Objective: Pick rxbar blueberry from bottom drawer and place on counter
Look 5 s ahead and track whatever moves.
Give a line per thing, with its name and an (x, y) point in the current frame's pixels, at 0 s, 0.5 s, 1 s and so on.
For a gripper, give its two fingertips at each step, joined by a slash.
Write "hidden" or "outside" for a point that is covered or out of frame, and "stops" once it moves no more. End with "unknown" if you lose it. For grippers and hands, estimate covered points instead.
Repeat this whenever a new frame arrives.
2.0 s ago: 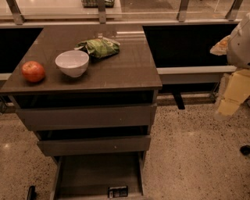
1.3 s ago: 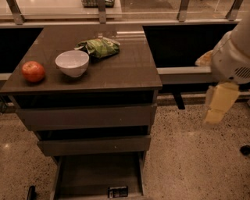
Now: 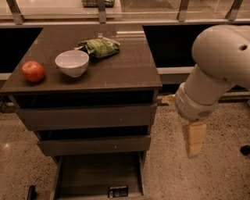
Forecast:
robot gripper: (162, 100)/(192, 157) (151, 111)/(191, 163) (141, 121)/(186, 164) (125, 141)/(175, 168) (118, 157)/(168, 171) (111, 155)/(157, 167) (100, 156)/(141, 168) (98, 157)/(139, 166) (97, 163)/(135, 170) (97, 176)/(133, 179) (100, 185)/(136, 187)

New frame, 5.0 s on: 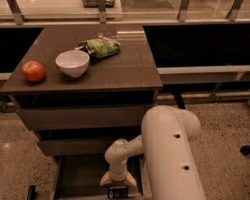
robot gripper: (100, 185)/(136, 187) (101, 186)/(136, 188) (106, 189)/(140, 191) (107, 189)/(141, 189) (107, 189)/(141, 189) (107, 189)/(140, 187) (107, 190)/(138, 190) (106, 191)/(137, 192) (107, 193)/(135, 193) (110, 193)/(133, 193) (114, 193)/(130, 193)

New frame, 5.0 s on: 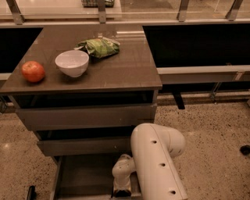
dark blue rxbar blueberry bar: (121, 192) (121, 192) (122, 191) (123, 181) (125, 174) (127, 170) (128, 167) (131, 157) (135, 146) (138, 129) (139, 120)
robot gripper: (114, 193)/(130, 193) (114, 193)/(130, 193) (115, 192)/(132, 191) (117, 183)/(133, 183) (119, 176)/(133, 176) (120, 173)/(134, 173) (121, 170)/(135, 170) (124, 160)/(137, 159) (127, 150)/(139, 149) (130, 133)/(142, 131) (132, 124)/(143, 122)

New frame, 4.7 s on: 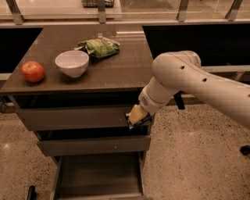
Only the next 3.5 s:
dark blue rxbar blueberry bar: (138, 119) (139, 121) (140, 106) (140, 83) (141, 61) (136, 61) (132, 61) (129, 61)
robot gripper: (131, 123)/(143, 121) (132, 125)/(144, 122) (133, 111)/(145, 107) (133, 88)/(147, 84) (134, 66)/(148, 61) (130, 65)/(144, 60) (125, 64)/(140, 60) (122, 64)/(137, 60)

